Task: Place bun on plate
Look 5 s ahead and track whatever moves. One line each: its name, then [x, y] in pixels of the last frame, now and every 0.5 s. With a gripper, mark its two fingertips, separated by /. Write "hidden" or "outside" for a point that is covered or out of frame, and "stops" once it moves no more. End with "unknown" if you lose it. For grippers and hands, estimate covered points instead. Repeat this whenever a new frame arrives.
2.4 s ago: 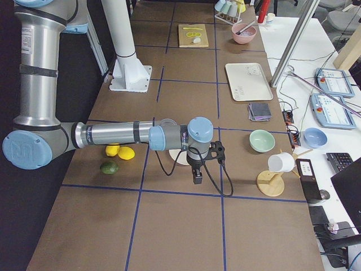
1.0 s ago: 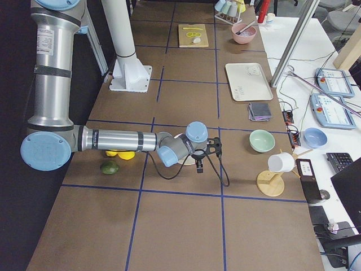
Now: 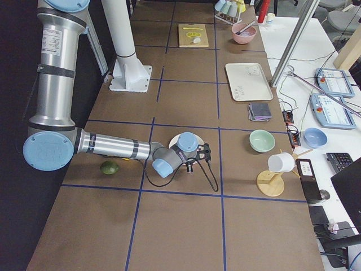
round cream plate: [186, 150] [192, 129] [197, 109] [203, 88] [200, 79] [195, 78] [192, 78] stops
robot's left gripper: outside outside outside outside outside outside outside outside outside outside [207, 5]/[205, 9]
robot's right gripper: [188, 160]/[189, 169] [190, 160]/[190, 161] [198, 136]/[198, 137] [205, 104]/[205, 104] [199, 87]/[199, 88] [191, 87]/[191, 88] [193, 85]/[193, 91] [210, 89]/[210, 101] [219, 118]/[224, 132] [210, 153]/[217, 170] [188, 176]/[192, 196]

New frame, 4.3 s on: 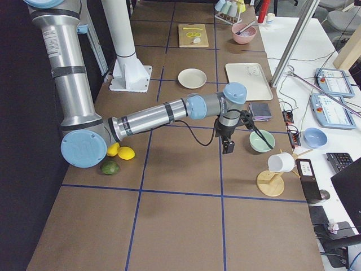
small white bun: [197, 40] [197, 40] [197, 40] [197, 40] [197, 40] [197, 40] [197, 40] [198, 48] [199, 56] [198, 66] [193, 77]
robot's left gripper: outside outside/[206, 2] [204, 16]/[203, 21] [197, 31]/[197, 37] [194, 35]/[196, 41] [193, 37]/[194, 43] [194, 41]/[194, 42] [198, 44]/[198, 45] [199, 53]/[199, 54] [196, 71]/[196, 72] [190, 78]/[190, 80]
robot's right gripper: [217, 138]/[224, 154] [196, 171]/[201, 190] [184, 175]/[186, 195] stops

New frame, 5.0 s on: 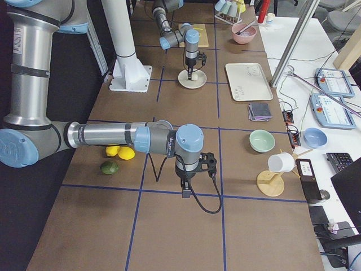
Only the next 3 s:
robot's left gripper: [190, 78]/[190, 80] [190, 77]/[189, 82] [195, 67]/[194, 74] [205, 44]/[203, 50] [211, 13]/[208, 17] outside/[203, 1] outside/[201, 1]

